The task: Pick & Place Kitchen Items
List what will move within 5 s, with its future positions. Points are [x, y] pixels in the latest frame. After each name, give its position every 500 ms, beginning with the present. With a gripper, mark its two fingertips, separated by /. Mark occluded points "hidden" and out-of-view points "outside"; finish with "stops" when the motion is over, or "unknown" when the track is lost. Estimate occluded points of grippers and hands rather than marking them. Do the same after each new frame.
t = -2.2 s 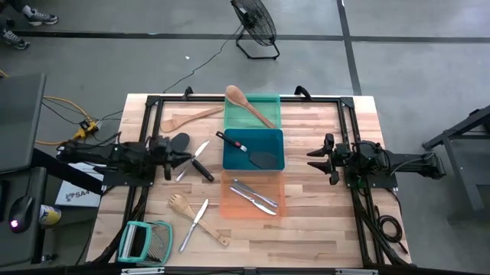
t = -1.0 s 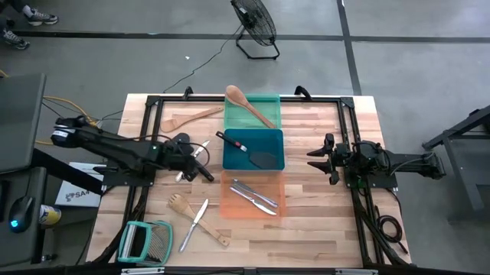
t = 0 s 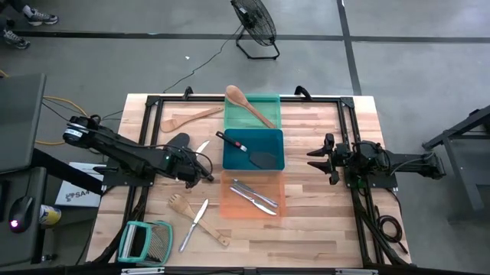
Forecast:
silver table knife: [192, 161] [192, 161] [192, 161] [192, 161] [194, 162] [198, 162] [206, 164] [229, 173] [253, 180] [252, 188] [250, 191]
robot's left gripper: [187, 163]/[192, 167] [188, 164]/[192, 169] [188, 163]/[193, 168] [190, 165]/[191, 166] [191, 166]/[192, 167] [195, 165]/[195, 166] [212, 167]/[212, 169] [228, 173]/[228, 175] [247, 180]/[247, 182] [244, 186]/[243, 187] [241, 185]/[241, 187]

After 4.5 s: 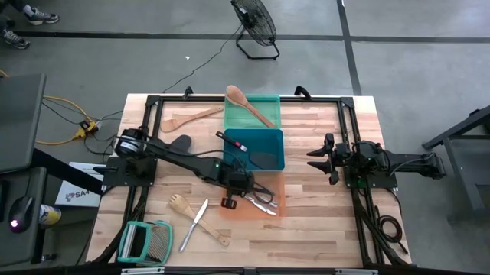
robot's left gripper: [244, 186]/[243, 187] [241, 185]/[241, 187] [241, 186]/[240, 187] [240, 187]/[239, 189] [240, 187]/[239, 189] [241, 183]/[239, 189] [236, 175]/[236, 181] [205, 177]/[209, 182] [197, 197]/[202, 201] [190, 215]/[194, 220] [188, 223]/[194, 230]

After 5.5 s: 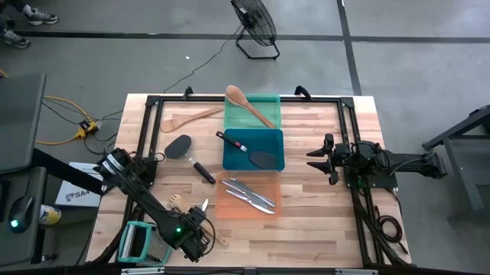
silver table knife: [194, 225] [194, 225] [195, 226] [196, 228] [197, 223] [197, 213] [205, 202] [225, 195] [241, 191] [250, 192] [254, 195]
robot's left gripper: [190, 226]/[198, 234] [192, 227]/[198, 233] [195, 228]/[197, 231] [195, 228]/[196, 229] [195, 223]/[196, 225] [196, 214]/[197, 215] [206, 200]/[207, 201] [227, 192]/[228, 194] [238, 185]/[238, 186] [250, 186]/[250, 188] [250, 189]/[249, 190]

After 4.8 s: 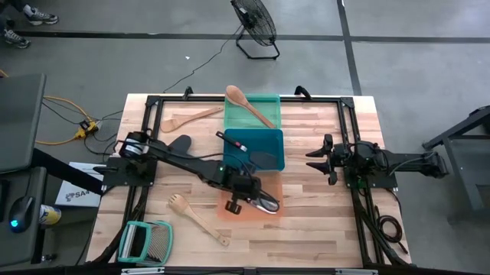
silver table knife: [254, 195] [254, 196] [253, 196] [252, 196] [249, 195] [246, 194] stops
robot's left gripper: [252, 189]/[251, 190] [249, 189]/[249, 191] [245, 185]/[245, 187] [245, 186]/[244, 188] [244, 191]/[243, 192] [244, 191]/[243, 194] [251, 189]/[250, 193] [247, 162]/[250, 171] [228, 146]/[235, 153] [207, 155]/[212, 163] [209, 167]/[205, 177]

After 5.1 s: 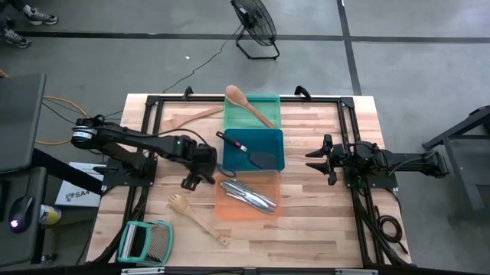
black round-headed spatula: [190, 158] [190, 158] [190, 158] [190, 158] [190, 159] [191, 154] [193, 148] [197, 143] [209, 142] [226, 146] [242, 148]
robot's left gripper: [209, 167]/[205, 178] [211, 169]/[202, 180] [211, 164]/[204, 175] [209, 170]/[202, 178] [204, 175]/[200, 178] [204, 173]/[201, 177] [209, 160]/[206, 165] [210, 139]/[209, 145] [221, 137]/[220, 144] [235, 142]/[235, 149] [246, 117]/[247, 121]

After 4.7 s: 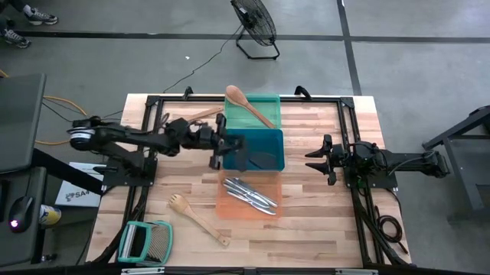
black round-headed spatula: [234, 148] [247, 147] [248, 146] [249, 146] [250, 146] [251, 146] [251, 145] [249, 144] [247, 144] stops
robot's left gripper: [243, 136]/[242, 142] [246, 114]/[247, 117] [247, 110]/[248, 110] [256, 114]/[257, 115] [258, 117]/[260, 119] [259, 114]/[261, 116] [264, 119]/[267, 124] [260, 119]/[263, 123] [253, 120]/[258, 127] [245, 124]/[250, 131] [248, 125]/[254, 133]

